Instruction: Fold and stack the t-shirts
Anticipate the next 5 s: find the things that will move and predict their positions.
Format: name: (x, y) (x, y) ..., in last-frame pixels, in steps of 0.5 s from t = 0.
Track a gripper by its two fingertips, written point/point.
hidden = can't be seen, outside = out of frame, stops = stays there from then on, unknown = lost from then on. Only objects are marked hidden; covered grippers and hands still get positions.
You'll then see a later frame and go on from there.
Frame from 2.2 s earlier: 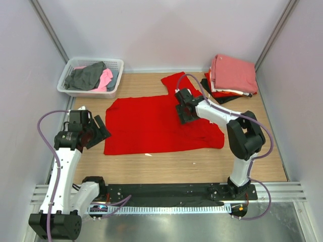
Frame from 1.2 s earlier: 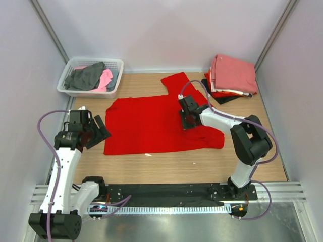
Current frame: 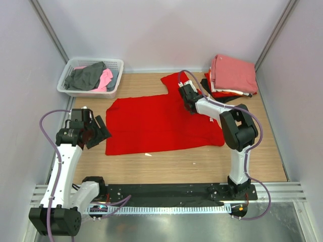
red t-shirt: (164, 120) (164, 119) (164, 116) (165, 115) (165, 115) (165, 115) (165, 115) (165, 116) (169, 125) (169, 131) (169, 132)
robot's left gripper: (99, 142)/(110, 135) (99, 142)/(111, 136) (99, 142)/(110, 136) (98, 143)/(109, 135) (113, 150)/(125, 144) (112, 153)/(122, 148) (112, 153)/(122, 147) (119, 150)/(119, 150) (117, 154)/(117, 154) (109, 159)/(117, 154) (119, 123)/(123, 122)
robot's right gripper: (202, 106)/(202, 106) (199, 98)/(199, 98) (200, 91)/(200, 90) (199, 95)/(213, 91) (213, 119)/(228, 124) (219, 132)/(227, 138) (221, 128)/(223, 130) (223, 131)/(223, 131) (227, 143)/(227, 144) (223, 142)/(233, 156) (224, 125)/(236, 137)

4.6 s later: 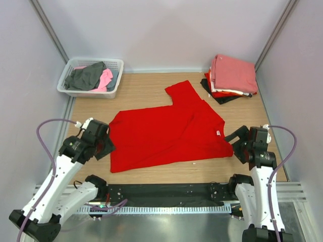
robot's left gripper: (107, 153)/(114, 148) (121, 121)/(124, 121) (116, 118)/(121, 118) (117, 119)/(122, 118) (119, 119)/(119, 119) (117, 119)/(117, 119) (113, 123)/(113, 123) (119, 126)/(119, 126) (122, 127)/(122, 127) (121, 127)/(121, 127) (114, 123)/(114, 123)
robot's right gripper: (224, 139)/(235, 153) (224, 125)/(236, 137) (220, 126)/(233, 136) (219, 126)/(232, 135) (219, 126)/(232, 135) (219, 126)/(232, 135) (194, 90)/(208, 94) (184, 80)/(198, 82) (178, 81)/(188, 82) (183, 81)/(183, 81) (194, 76)/(194, 76)

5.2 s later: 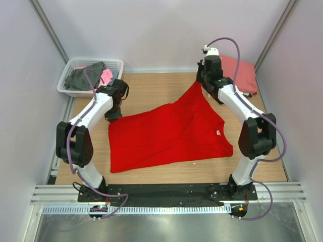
red t-shirt: (170, 134) (170, 137) (169, 141) (169, 142) (169, 143) (168, 142) (166, 138) (162, 132) (163, 130) (164, 124) (164, 124)
robot's left gripper: (111, 121)/(111, 121) (108, 125)/(108, 125) (107, 129)/(107, 129) (106, 135)/(107, 135) (101, 133)/(114, 132) (118, 141)/(127, 140) (122, 156)/(132, 155) (148, 169)/(158, 169) (157, 177)/(169, 175) (153, 171)/(166, 170) (135, 155)/(151, 152)
robot's right gripper: (198, 75)/(198, 75) (207, 92)/(207, 92) (214, 102)/(214, 102) (220, 125)/(222, 126) (213, 130)/(223, 137) (198, 130)/(210, 135) (177, 106)/(189, 109) (147, 92)/(156, 96) (146, 87)/(156, 91) (150, 82)/(161, 86) (162, 64)/(176, 68)

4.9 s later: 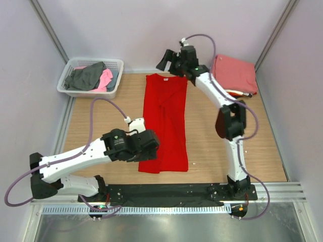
red t-shirt: (164, 124) (164, 124) (164, 124) (164, 124) (164, 124) (164, 124) (164, 126) (164, 116) (164, 111) stops
robot's left gripper: (139, 156)/(154, 154) (119, 160)/(133, 156) (127, 166)/(138, 162) (131, 169)/(141, 165) (136, 169)/(144, 166) (143, 169)/(143, 169) (144, 171)/(144, 171) (143, 146)/(143, 146) (142, 124)/(142, 124) (144, 115)/(144, 115) (133, 100)/(142, 97)
robot's right gripper: (157, 67)/(170, 71) (184, 140)/(194, 143) (190, 167)/(196, 170) (185, 167)/(190, 168) (185, 167)/(189, 168) (187, 168)/(187, 169) (189, 166)/(189, 166) (187, 140)/(188, 140) (188, 122)/(188, 122) (185, 114)/(185, 114) (183, 98)/(194, 102)

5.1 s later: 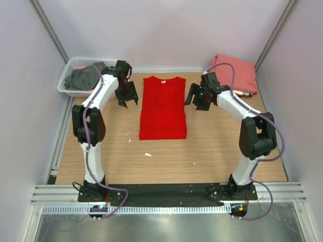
red t-shirt: (164, 109) (164, 109) (164, 109) (164, 110) (165, 116) (165, 130) (165, 123) (165, 117) stops
robot's left gripper: (129, 107)/(137, 104) (133, 139)/(140, 135) (137, 137)/(144, 134) (143, 136)/(143, 136) (145, 146)/(145, 146) (141, 155)/(141, 155) (142, 128)/(142, 128) (140, 93)/(147, 89) (134, 97)/(143, 91) (129, 122)/(139, 118) (121, 118)/(132, 115)
robot's right gripper: (185, 105)/(196, 109) (186, 134)/(194, 139) (183, 134)/(189, 137) (183, 137)/(184, 137) (186, 145)/(186, 145) (190, 155)/(190, 155) (191, 125)/(191, 125) (177, 80)/(189, 87) (182, 95)/(194, 102) (179, 108)/(192, 113) (173, 106)/(178, 109)

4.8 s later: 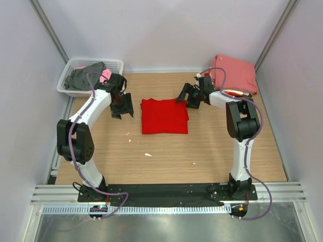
red t-shirt: (165, 116) (162, 117) (174, 102) (193, 81) (211, 69) (221, 66) (227, 63) (230, 67) (230, 71) stops
robot's left gripper: (122, 118)/(133, 116) (121, 118)/(131, 116) (114, 134)/(125, 131) (112, 144)/(123, 141) stops
robot's right gripper: (175, 102)/(185, 107) (174, 110)/(174, 110) (183, 85)/(183, 86) (193, 62)/(194, 62) (214, 53)/(215, 53) (226, 51)/(227, 51) (238, 47)/(238, 48) (245, 52)/(245, 52) (244, 68)/(246, 72) (251, 63)/(260, 74) (270, 58)/(281, 73)

